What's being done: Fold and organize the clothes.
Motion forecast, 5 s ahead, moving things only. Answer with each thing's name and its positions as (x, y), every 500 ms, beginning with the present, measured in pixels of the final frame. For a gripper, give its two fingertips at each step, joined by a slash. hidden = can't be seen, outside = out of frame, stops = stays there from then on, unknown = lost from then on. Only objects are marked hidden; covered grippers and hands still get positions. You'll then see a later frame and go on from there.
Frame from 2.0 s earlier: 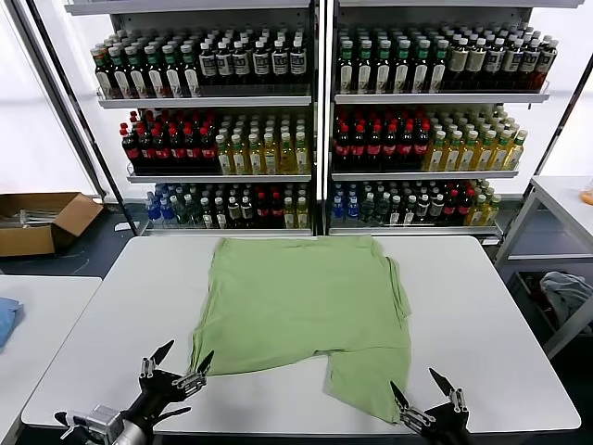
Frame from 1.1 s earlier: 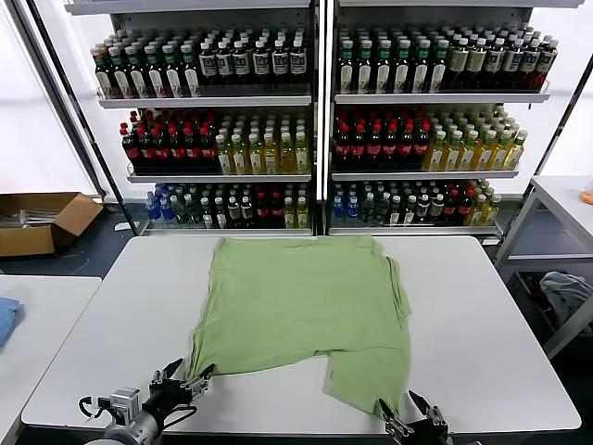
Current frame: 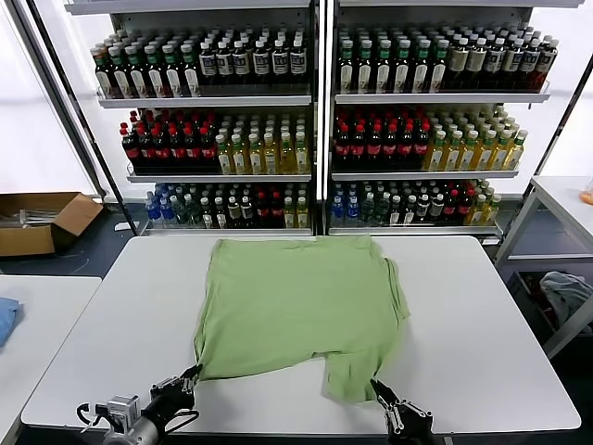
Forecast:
green polo shirt: (302, 310) (301, 318) (300, 321) (300, 321) (298, 322) (294, 326) (290, 333) (293, 324) (291, 307) (288, 299) (289, 299)
robot's left gripper: (200, 363)/(202, 363) (193, 366)/(195, 366) (194, 365)/(196, 366) (194, 364)/(196, 364) (192, 361)/(195, 361) (183, 367)/(185, 367) (176, 367)/(179, 367) (184, 328)/(186, 328) (178, 299)/(180, 299) (175, 306)/(181, 306) (160, 321)/(185, 319)
robot's right gripper: (370, 383)/(368, 384) (381, 400)/(378, 401) (395, 405)/(371, 414) (385, 418)/(376, 421) (367, 420)/(365, 421) (357, 424)/(355, 426) (356, 413)/(354, 415) (362, 354)/(361, 354) (370, 306)/(369, 306) (360, 298)/(357, 298) (378, 316)/(358, 319)

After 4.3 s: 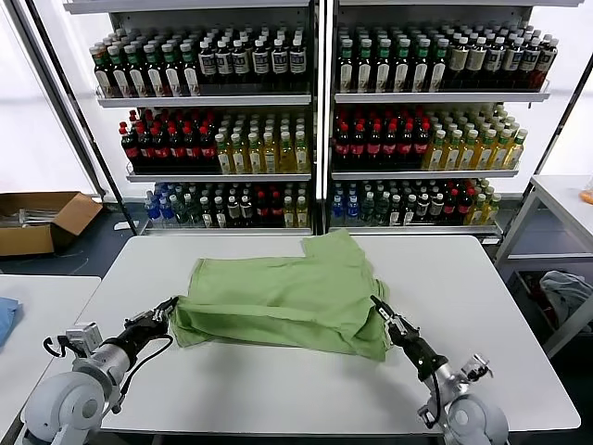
green polo shirt: (287, 299) (288, 299) (289, 299) (289, 299) (289, 301) (289, 305) (290, 311) (290, 323) (291, 335) (291, 339) (291, 339)
robot's left gripper: (177, 301)/(179, 301) (162, 311)/(179, 310) (165, 333)/(197, 330) (179, 339)/(196, 338) (187, 342)/(189, 343) (180, 331)/(182, 332) (175, 346)/(177, 347) (168, 376)/(170, 376) (159, 388)/(161, 388) (142, 372)/(156, 375) (142, 325)/(174, 331)
robot's right gripper: (364, 295)/(362, 295) (370, 305)/(358, 306) (382, 333)/(354, 338) (373, 342)/(360, 345) (376, 343)/(374, 344) (387, 347)/(385, 348) (391, 359)/(389, 360) (393, 386)/(391, 387) (400, 390)/(397, 392) (417, 360)/(395, 369) (422, 299)/(391, 308)

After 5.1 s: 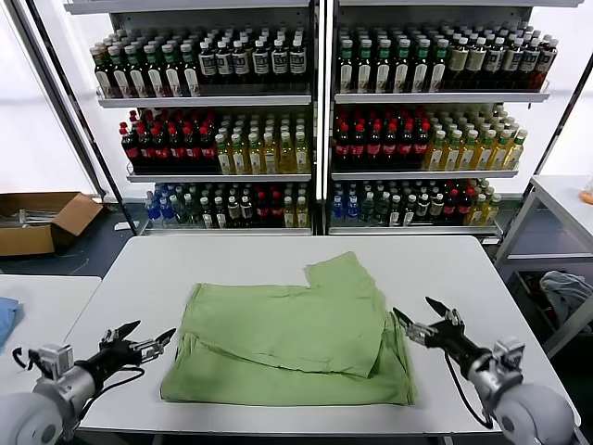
green polo shirt: (291, 339) (291, 339) (291, 339) (291, 339) (291, 339) (290, 340) (289, 341) (288, 346) (290, 361) (291, 367) (291, 367)
robot's left gripper: (146, 317)/(179, 324) (169, 294)/(199, 297) (185, 283)/(213, 286) (192, 285)/(218, 287) (203, 293)/(213, 294) (204, 293)/(206, 293) (198, 283)/(200, 283) (186, 287)/(188, 288) (191, 333)/(193, 333) (171, 343)/(185, 346) (158, 354)/(193, 354)
robot's right gripper: (417, 290)/(387, 298) (386, 268)/(358, 275) (370, 260)/(344, 267) (361, 266)/(337, 272) (351, 272)/(341, 274) (342, 270)/(340, 271) (349, 265)/(347, 265) (363, 285)/(361, 285) (379, 338)/(377, 338) (419, 332)/(402, 335) (476, 326)/(442, 331)

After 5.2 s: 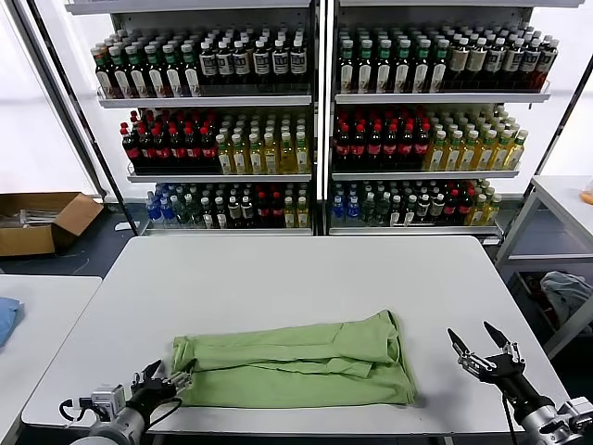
green polo shirt: (291, 367) (275, 364) (259, 362) (225, 354) (179, 343) (191, 346) (202, 351) (208, 355) stops
robot's left gripper: (163, 362)/(196, 360) (181, 367)/(192, 366) (170, 350)/(172, 350) (73, 302)/(76, 302) (84, 276)/(87, 276) (167, 297)/(170, 296) (228, 324)/(230, 324) (253, 342)/(266, 342) (208, 318)/(241, 318) (212, 334)/(246, 335) (246, 350)/(280, 353)
robot's right gripper: (482, 325)/(448, 330) (492, 316)/(458, 319) (490, 302)/(456, 305) (485, 295)/(451, 299) (491, 294)/(456, 300) (482, 290)/(447, 298) (473, 292)/(439, 300) (470, 291)/(435, 300) (464, 293)/(430, 301) (464, 297)/(429, 305) (470, 296)/(435, 304)

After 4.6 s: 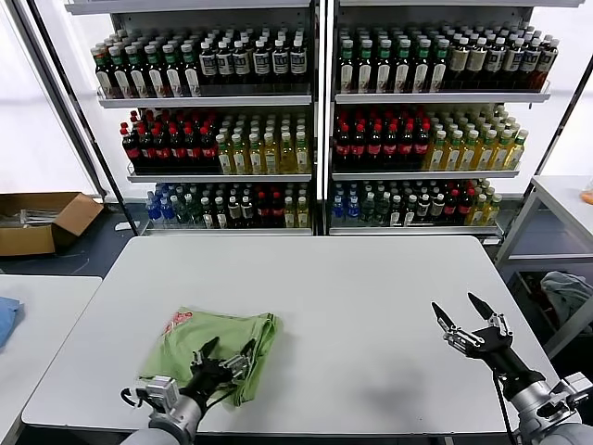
green polo shirt: (209, 355) (214, 355) (218, 355) (222, 355) (222, 355) (222, 355) (223, 355) (205, 351) (113, 328) (65, 316) (116, 320)
robot's left gripper: (221, 338)/(255, 339) (248, 350)/(282, 353) (207, 320)/(242, 321) (142, 321)/(177, 317) (153, 332)/(186, 329) (165, 337)/(197, 334) (182, 342)/(197, 341) (181, 336)/(184, 336) (83, 308)/(86, 307) (9, 264)/(14, 263) (135, 283)/(138, 282)
robot's right gripper: (466, 297)/(431, 305) (470, 296)/(435, 304) (472, 297)/(436, 305) (465, 298)/(430, 306) (468, 300)/(432, 308) (465, 300)/(429, 309) (466, 299)/(430, 309) (458, 297)/(423, 307) (445, 290)/(409, 301) (439, 289)/(404, 300) (452, 291)/(416, 301)

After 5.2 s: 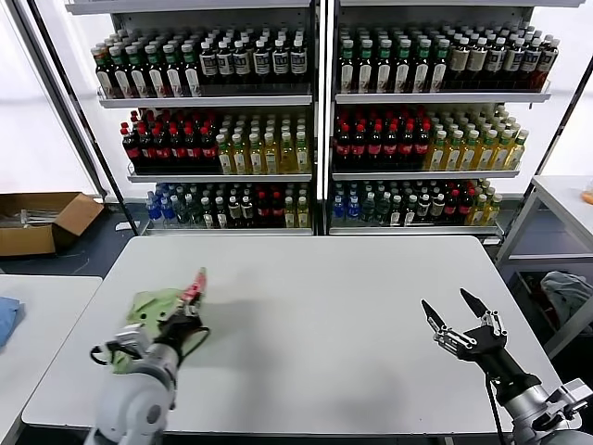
green polo shirt: (156, 324) (219, 330) (245, 332) (245, 331) (262, 329) (291, 326) (307, 323) (321, 321) stops
robot's left gripper: (192, 293)/(195, 292) (274, 301)/(280, 299) (251, 281)/(275, 277) (172, 264)/(209, 264) (155, 262)/(194, 261) (155, 263)/(194, 263) (162, 266)/(200, 265) (163, 270)/(202, 270) (162, 277)/(200, 276) stops
robot's right gripper: (456, 294)/(420, 304) (444, 301)/(406, 312) (385, 314)/(351, 323) (315, 332)/(285, 344) (292, 335)/(281, 341) (325, 337)/(323, 338) (374, 315)/(363, 322) (369, 294)/(340, 308) (344, 296)/(314, 305) (322, 300)/(291, 309) (334, 277)/(301, 287)

